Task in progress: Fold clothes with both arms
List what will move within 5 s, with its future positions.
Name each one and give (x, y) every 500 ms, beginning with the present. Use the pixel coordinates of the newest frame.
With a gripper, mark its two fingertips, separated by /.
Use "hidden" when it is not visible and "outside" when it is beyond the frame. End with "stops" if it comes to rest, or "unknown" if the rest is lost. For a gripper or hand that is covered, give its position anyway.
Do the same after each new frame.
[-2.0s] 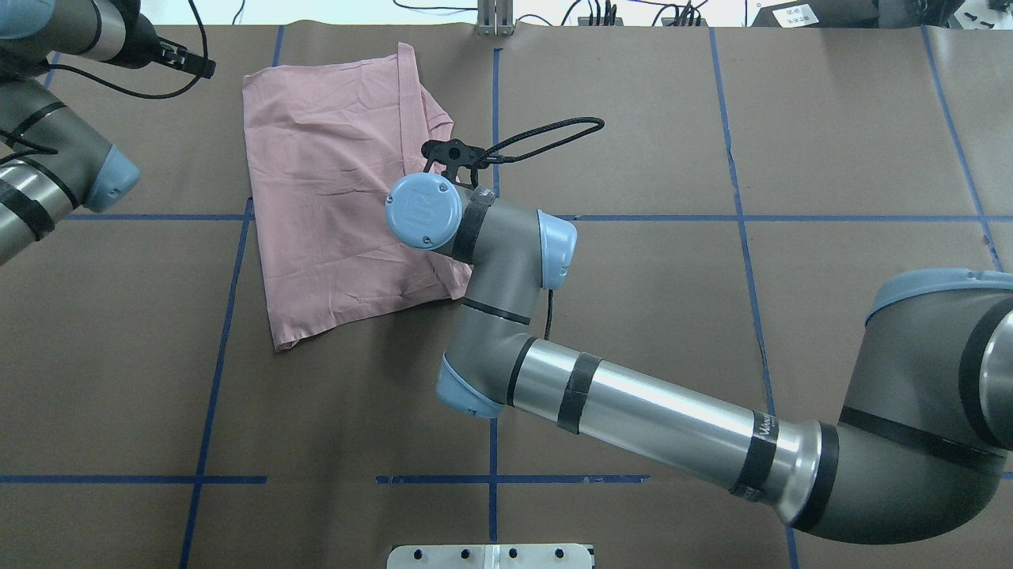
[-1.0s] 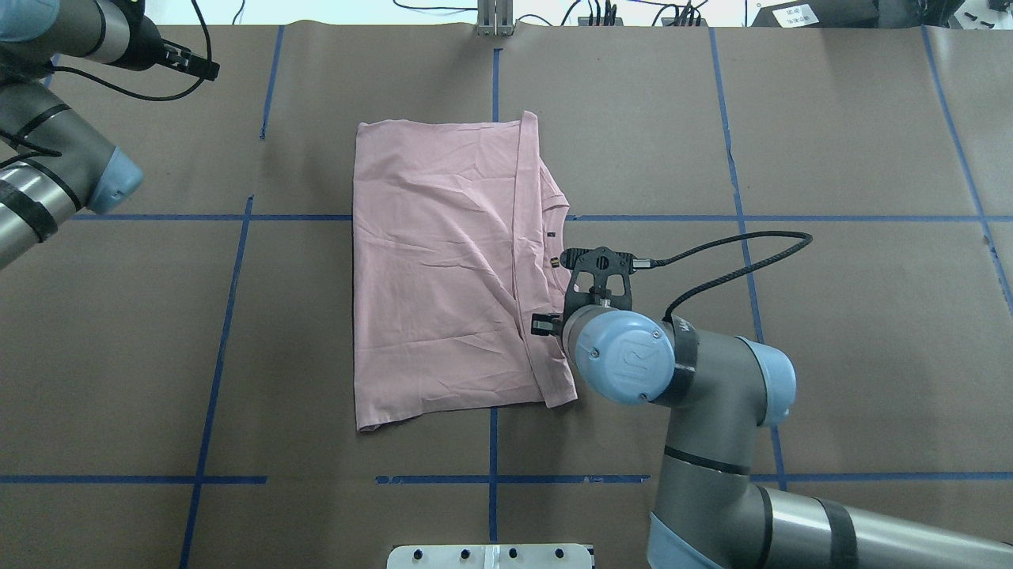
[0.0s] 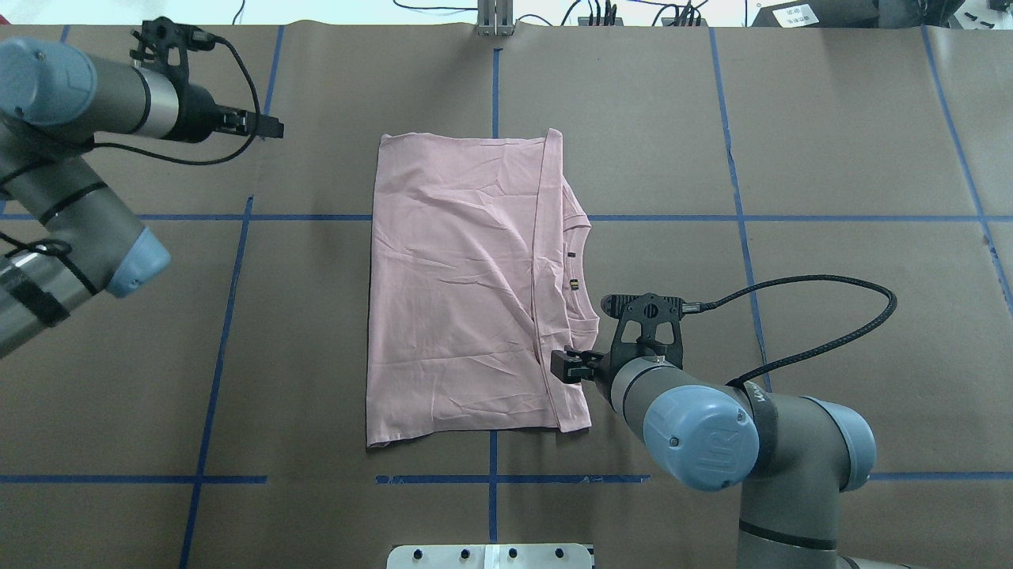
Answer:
robot's left gripper: (234, 127)/(283, 135) (270, 273)/(319, 271) (313, 385)/(367, 373) (363, 421)/(405, 412) (368, 423)/(399, 416) (364, 426)/(398, 419) (367, 434)/(400, 426) (368, 443)/(402, 436) (371, 443)/(400, 437) (386, 439)/(388, 439) (387, 438)/(388, 438)
robot's right gripper: (569, 353)/(628, 354) (562, 354)/(623, 355) (561, 354)/(623, 355) (560, 354)/(622, 355) (560, 354)/(622, 356) (561, 355)/(623, 356) (562, 355)/(624, 356) (562, 355)/(624, 356) (562, 355)/(624, 357) (560, 357)/(622, 358) (548, 366)/(609, 373)

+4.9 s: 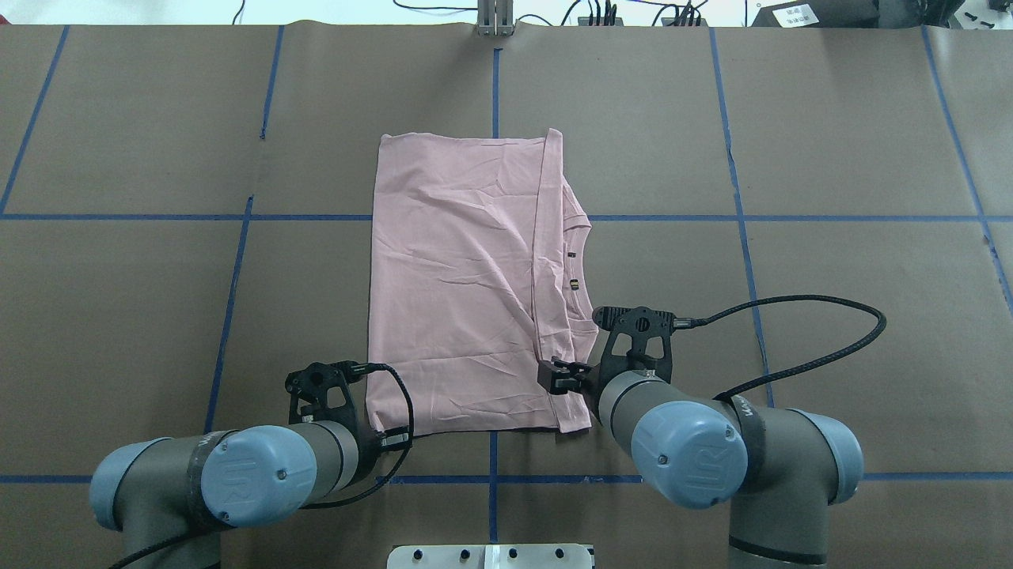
pink shirt: (473, 284) (473, 284) (473, 284) (473, 284) (473, 284) (473, 284) (473, 284) (477, 286) (478, 286) (484, 314) (484, 337)
robot's left gripper: (386, 438)/(388, 438) (388, 439)/(389, 438) (390, 439)/(392, 439) (390, 439)/(392, 439) (389, 439)/(391, 438) (389, 439)/(391, 438) (390, 439)/(391, 438) (391, 439)/(392, 438) (394, 437)/(396, 436) (387, 438)/(388, 438) (349, 465)/(351, 465)
robot's right gripper: (555, 363)/(617, 366) (526, 371)/(581, 381) (521, 380)/(566, 389) (519, 390)/(565, 399) (523, 392)/(568, 400) (527, 392)/(570, 401) (530, 392)/(566, 400) (541, 395)/(547, 396) (535, 392)/(541, 394) (547, 398)/(554, 399) (565, 415)/(572, 417)

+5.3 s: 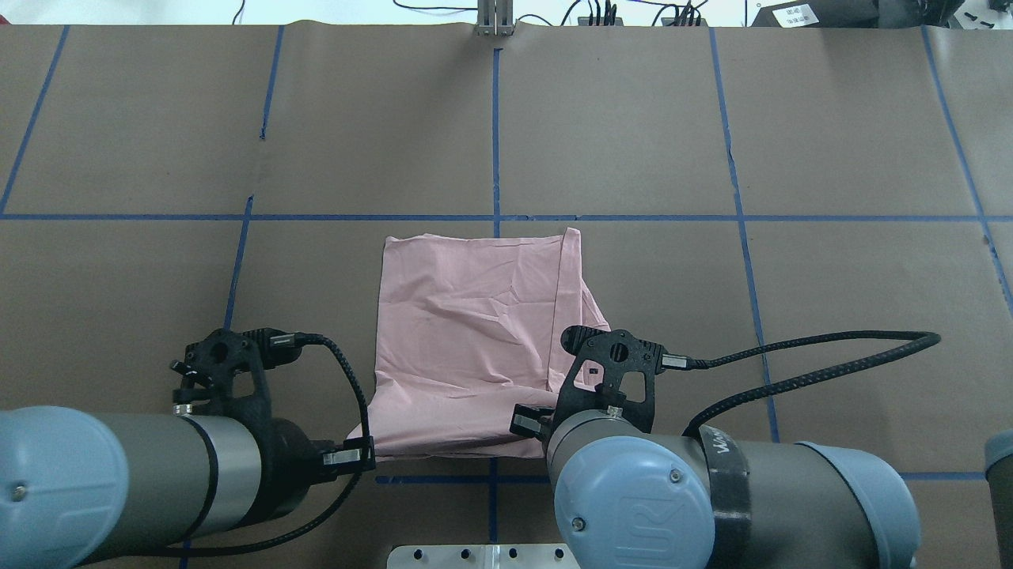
pink shirt: (484, 349) (485, 333) (486, 318) stops
robot's left gripper: (358, 453)/(360, 453) (384, 358)/(386, 358) (395, 273)/(398, 273) (370, 199)/(406, 199) (347, 188)/(405, 191) (276, 177)/(338, 190) (28, 126)/(96, 157) outside outside outside outside
robot's right gripper: (564, 417)/(571, 418) (550, 373)/(557, 375) (540, 297)/(547, 298) (506, 221)/(548, 225) (498, 206)/(557, 207) (562, 191)/(626, 185) (785, 174)/(856, 151) (957, 215)/outside outside outside outside

